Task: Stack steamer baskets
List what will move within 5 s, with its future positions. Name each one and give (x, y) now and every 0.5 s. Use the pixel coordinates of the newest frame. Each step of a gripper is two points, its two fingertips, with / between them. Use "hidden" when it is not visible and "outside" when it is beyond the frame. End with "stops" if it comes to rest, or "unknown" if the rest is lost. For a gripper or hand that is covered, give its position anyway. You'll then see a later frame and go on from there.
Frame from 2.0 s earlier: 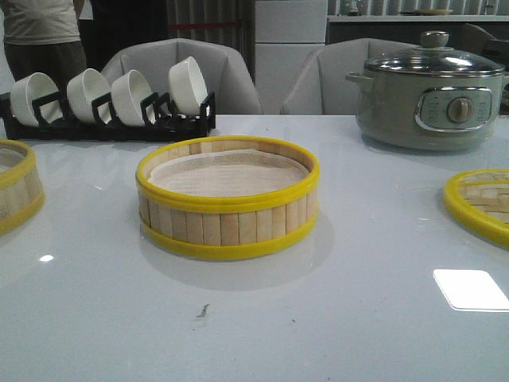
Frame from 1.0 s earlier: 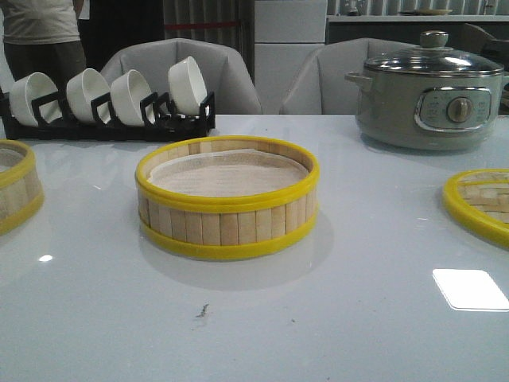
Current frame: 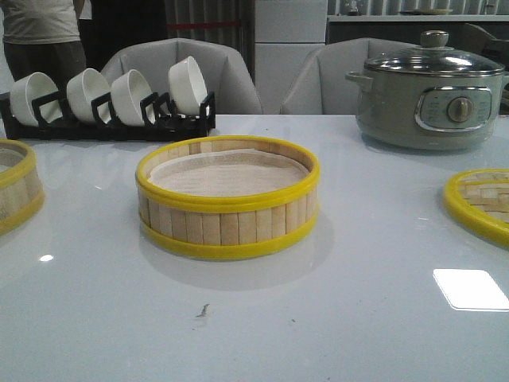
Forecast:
robot's left gripper: outside outside outside outside outside outside outside outside outside/(31, 108) (20, 146)/(63, 151) (26, 178)/(69, 182)

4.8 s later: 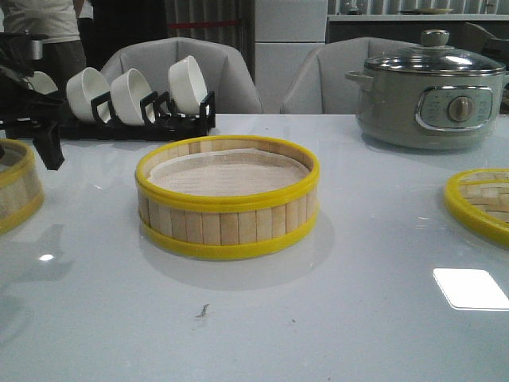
bamboo steamer basket with yellow rims: (16, 185) (16, 185) (16, 185) (33, 141) (165, 102) (222, 129) (221, 143) (222, 147) (224, 150) stops
robot's left gripper: (24, 172)/(67, 177) (26, 193)/(69, 197) (38, 198)/(56, 199) (93, 145)/(103, 146) (241, 105)/(251, 107) (300, 138)/(311, 141) (304, 160)/(315, 163) (306, 159)/(317, 162) (307, 172)/(318, 176) (302, 143)/(334, 153) (269, 57)/(303, 65)

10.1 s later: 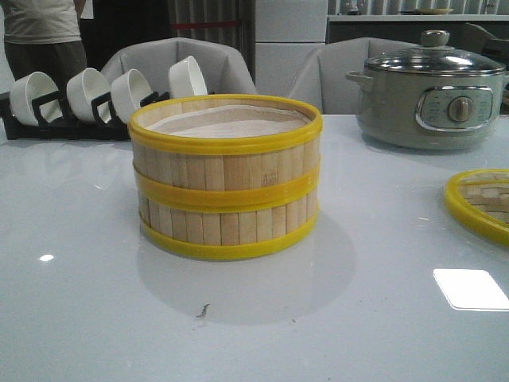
woven steamer lid with yellow rim: (487, 205) (487, 205) (487, 205) (487, 205) (487, 205) (487, 205) (487, 205) (413, 165) (319, 113) (239, 74) (229, 97)
robot's right gripper: outside outside outside outside outside outside outside outside (410, 65)/(431, 66) (252, 86)/(271, 86) (245, 109)/(264, 107)

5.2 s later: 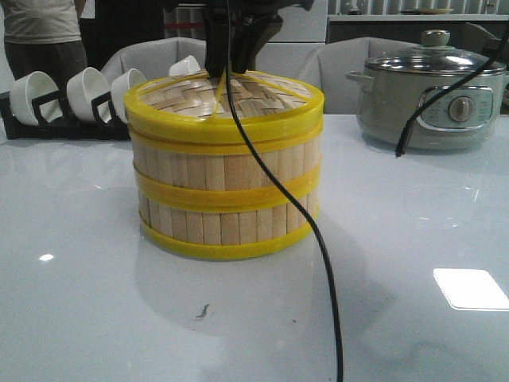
robot's right gripper: (245, 108)/(263, 107) (244, 107)/(263, 106) (244, 107)/(263, 106) (238, 103)/(264, 102) (283, 34)/(310, 35) outside outside outside outside outside outside

